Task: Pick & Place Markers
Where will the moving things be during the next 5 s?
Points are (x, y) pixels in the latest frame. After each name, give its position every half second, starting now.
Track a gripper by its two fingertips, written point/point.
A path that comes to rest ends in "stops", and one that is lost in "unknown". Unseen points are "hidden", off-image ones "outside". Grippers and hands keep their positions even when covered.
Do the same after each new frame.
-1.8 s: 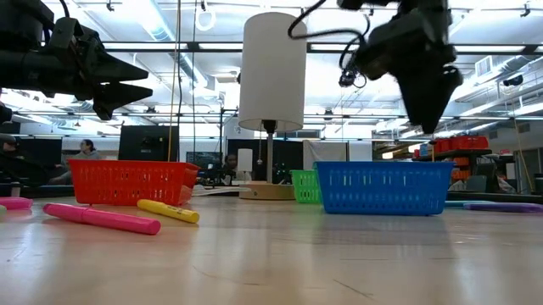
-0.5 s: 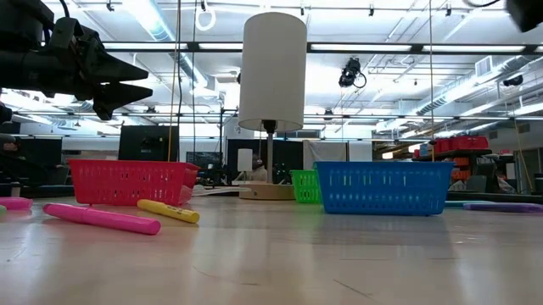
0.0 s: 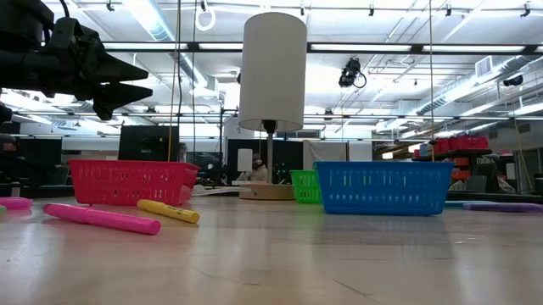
pink marker: hidden hidden hidden hidden hidden hidden (536, 103) (497, 108) (457, 113) (417, 118) (389, 131)
robot's right gripper: outside outside outside outside outside outside outside outside (505, 76)/(503, 77) (431, 119)/(431, 119) (382, 141)/(381, 141)

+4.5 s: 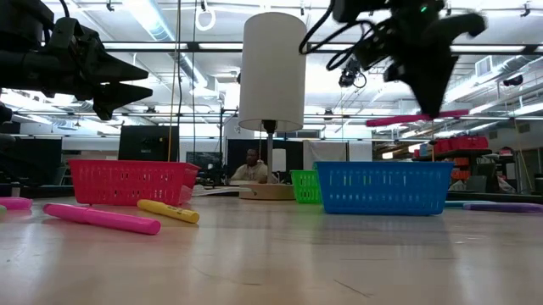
pink marker: (417, 118) (389, 131) (360, 144) (332, 157) hidden hidden hidden hidden hidden hidden hidden
robot's right gripper: (431, 119)/(431, 119) (382, 141)/(381, 141) (349, 152)/(349, 152) (342, 156)/(342, 156) (342, 169)/(342, 169) (344, 169)/(342, 166) (345, 170)/(341, 165) (345, 157)/(346, 153) (342, 151)/(349, 151) (340, 149)/(349, 151) (345, 128)/(357, 132)

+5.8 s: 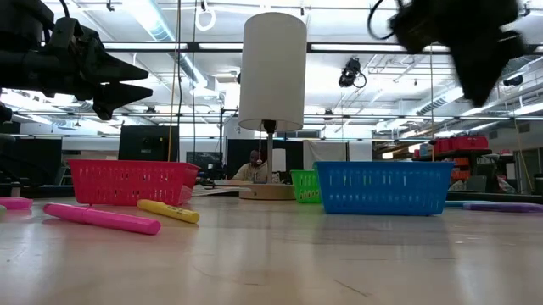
yellow marker: hidden hidden hidden hidden hidden hidden hidden hidden hidden (538, 57) (482, 80)
robot's right gripper: (467, 101)/(478, 108) outside outside outside outside outside outside outside outside outside outside

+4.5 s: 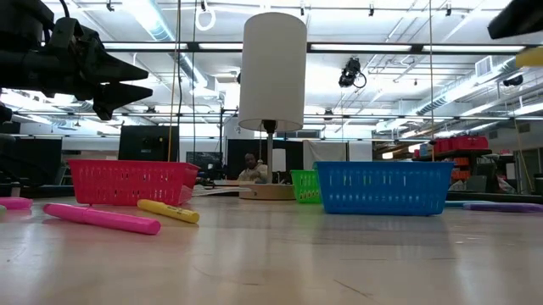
yellow marker: (538, 57) (482, 80) (426, 104) (380, 127) (347, 149) (333, 166) hidden hidden hidden hidden hidden
robot's right gripper: outside outside (446, 109)/(444, 109) (388, 127)/(388, 127) (354, 148)/(354, 147) (341, 168)/(341, 168) (344, 172)/(343, 171) (346, 173)/(342, 170) (345, 173)/(341, 170) (344, 173)/(340, 170) (333, 141)/(333, 139)

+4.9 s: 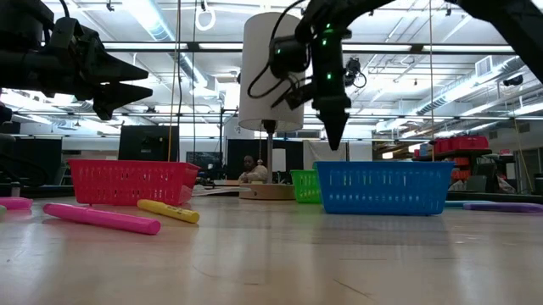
purple marker: (506, 208) (506, 208) (506, 208) (506, 208) (506, 208) (506, 208) (506, 208) (506, 208) (506, 208) (494, 187) (480, 161)
robot's right gripper: (334, 148)/(334, 146) (342, 113)/(343, 115) (407, 118)/(406, 119) (459, 121)/(458, 125) (473, 133)/(471, 136) (493, 170)/(490, 171) (497, 192)/(493, 192) (488, 206)/(485, 205) (498, 211)/(495, 209) (496, 210)/(496, 210) (472, 167)/(473, 168)

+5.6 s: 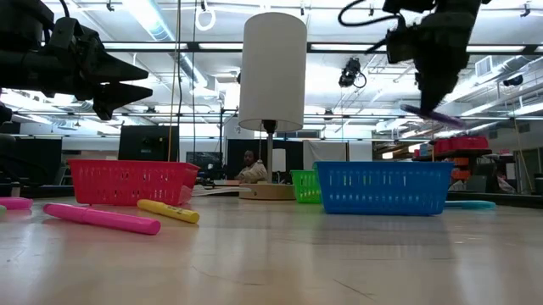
purple marker: (434, 117) (380, 86) (367, 40) hidden hidden hidden hidden hidden hidden hidden hidden
robot's right gripper: (421, 113)/(421, 113) (371, 79)/(371, 79) (323, 19)/(323, 20) outside outside (320, 19)/(320, 20) (383, 70)/(376, 84) (451, 105)/(432, 114) (446, 113)/(428, 120) (457, 156)/(441, 160) (460, 192)/(443, 191)

